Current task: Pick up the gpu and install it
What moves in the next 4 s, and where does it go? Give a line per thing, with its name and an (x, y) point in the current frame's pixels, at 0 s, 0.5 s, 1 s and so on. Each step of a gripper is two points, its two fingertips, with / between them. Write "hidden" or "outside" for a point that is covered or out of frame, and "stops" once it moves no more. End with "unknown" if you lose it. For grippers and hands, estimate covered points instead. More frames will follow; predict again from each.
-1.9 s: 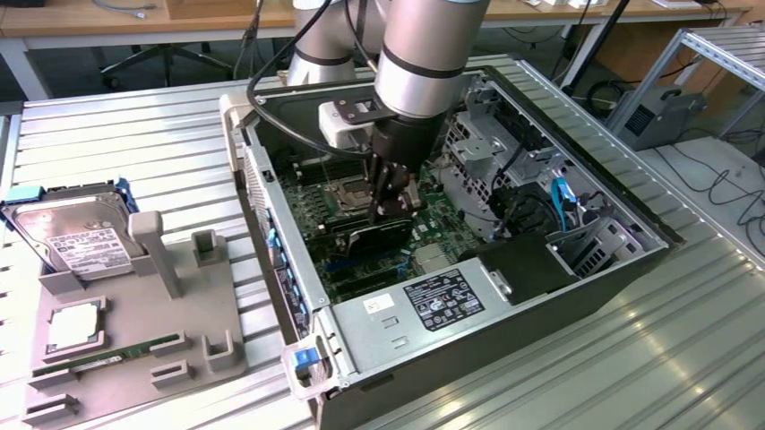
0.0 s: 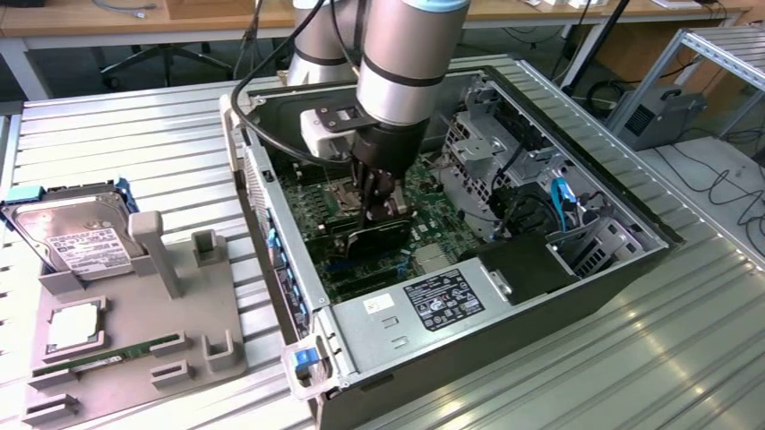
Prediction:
robot gripper: (362, 231)/(361, 226) (360, 231)/(359, 227) (358, 232)/(356, 228) (356, 233)/(355, 228) (356, 231)/(355, 227) (357, 227)/(356, 222) (366, 222)/(365, 217) (376, 217)/(374, 212) (386, 213)/(384, 208)

